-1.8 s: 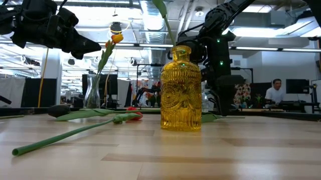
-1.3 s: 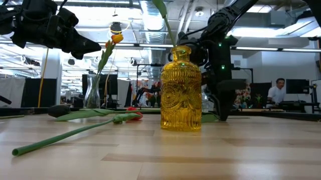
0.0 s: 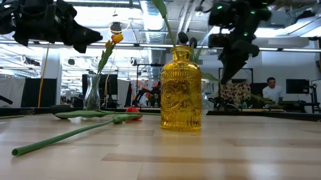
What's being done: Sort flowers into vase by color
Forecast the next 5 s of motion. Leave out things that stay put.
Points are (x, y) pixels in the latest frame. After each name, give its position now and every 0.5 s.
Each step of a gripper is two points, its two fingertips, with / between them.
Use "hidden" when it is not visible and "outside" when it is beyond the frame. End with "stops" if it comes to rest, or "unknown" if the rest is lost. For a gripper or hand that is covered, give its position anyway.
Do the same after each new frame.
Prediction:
yellow-orange tulip: (211, 79) (192, 67) (173, 56) (160, 49) (156, 50) (152, 50) (152, 51) (144, 46) (124, 33) (103, 20) (94, 18)
robot's left gripper: (101, 37)/(100, 34) (105, 21)/(101, 15) (119, 30)/(117, 26) (141, 40)/(140, 37) (157, 50)/(157, 47) (157, 50)/(158, 47) (157, 49)/(157, 49) (156, 48)/(156, 47) (134, 25)/(134, 25) (105, 12)/(106, 12) (97, 18)/(97, 17)
robot's right gripper: (223, 84)/(223, 84) (188, 55)/(188, 55) (173, 51)/(173, 51) (156, 52)/(156, 52) (153, 50)/(153, 50) (154, 52)/(154, 52) (154, 53)/(154, 53) (154, 54)/(156, 54) (155, 62)/(158, 62) (156, 65)/(158, 65) (156, 65)/(158, 65)

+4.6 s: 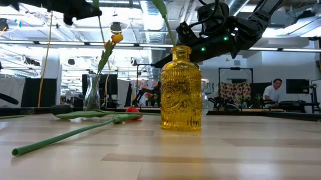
yellow-orange tulip: (99, 17) (93, 18) (89, 21) (90, 29) (91, 43) (92, 51) (92, 58) (92, 63) stops
robot's left gripper: (102, 14)/(102, 14) (95, 18)/(95, 18) (88, 19)/(88, 19) (93, 28)/(93, 28) (94, 39)/(95, 39) (92, 40)/(98, 39) (86, 33)/(90, 29) (30, 51)/(37, 44) outside/(10, 55) outside outside

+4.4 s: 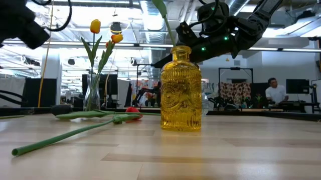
red tulip: (11, 117) (11, 117) (11, 117) (11, 117) (21, 119) (21, 93) (42, 65) (72, 57) (102, 55) (133, 54) (134, 54)
black tulip: (110, 113) (110, 113) (110, 113) (110, 113) (110, 113) (136, 109) (137, 112) stops
robot's left gripper: outside outside outside outside outside outside (11, 63)/(11, 63) (80, 56)/(80, 56) (107, 61)/(107, 61) (125, 55)/(125, 55) (126, 55)/(126, 55)
robot's right gripper: (156, 65)/(158, 65) (156, 65)/(158, 65) (156, 65)/(158, 65) (156, 65)/(158, 65) (156, 65)/(158, 65) (156, 65)/(158, 65) (162, 47)/(164, 48) (164, 38)/(165, 40) (163, 31)/(164, 33) (164, 33)/(164, 36) (168, 37)/(167, 42)

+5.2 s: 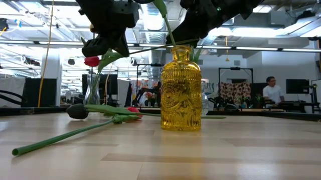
red tulip: (134, 53) (135, 53) (135, 53) (135, 53) (136, 53) (137, 53) (128, 42) (138, 30) (145, 22) (152, 15) (158, 8)
robot's left gripper: (126, 55)/(126, 55) (126, 55)/(126, 55) (126, 55)/(126, 55) (127, 55)/(127, 55) (128, 54)/(128, 54) (128, 54)/(128, 54) (132, 44)/(130, 49) (118, 20)/(116, 26) (97, 5)/(97, 8) (92, 16)/(95, 17) (100, 32)/(105, 32)
robot's right gripper: (168, 38)/(168, 43) (171, 44)/(171, 46) (171, 45)/(171, 46) (171, 44)/(171, 47) (171, 44)/(171, 47) (173, 48)/(173, 48) (171, 48)/(171, 48) (174, 36)/(174, 37) (192, 19)/(192, 19) (197, 33)/(197, 33) (183, 28)/(183, 28)

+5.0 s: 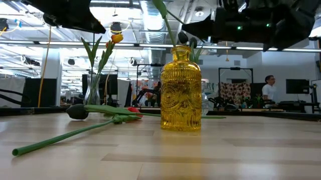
red tulip: (158, 8) (158, 6) (158, 5) (158, 4) (158, 3) (158, 3) (158, 3) (158, 4) (159, 4) (157, 6) (123, 5)
robot's left gripper: (100, 32)/(105, 32) (117, 30)/(120, 29) outside outside outside outside outside outside outside outside outside
robot's right gripper: (183, 28)/(183, 28) (176, 29)/(176, 29) (173, 25)/(174, 25) (173, 20)/(174, 20) (172, 18)/(173, 18) (172, 18)/(173, 19) (172, 18)/(173, 19) (172, 20)/(172, 20) (172, 20)/(172, 20) (172, 24)/(174, 26) (176, 31)/(179, 32)

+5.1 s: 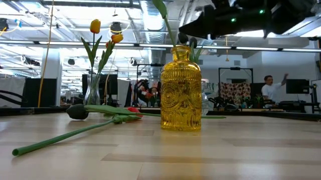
red tulip: (115, 5) (101, 12) (142, 8) (184, 4) (179, 10) (176, 11) (175, 12) (174, 14) (174, 17) (173, 21) (173, 25)
robot's right gripper: (179, 30)/(182, 32) (187, 27)/(189, 30) (187, 25)/(189, 29) (187, 23)/(189, 28) (187, 27)/(189, 31) (188, 29)/(189, 33) stops

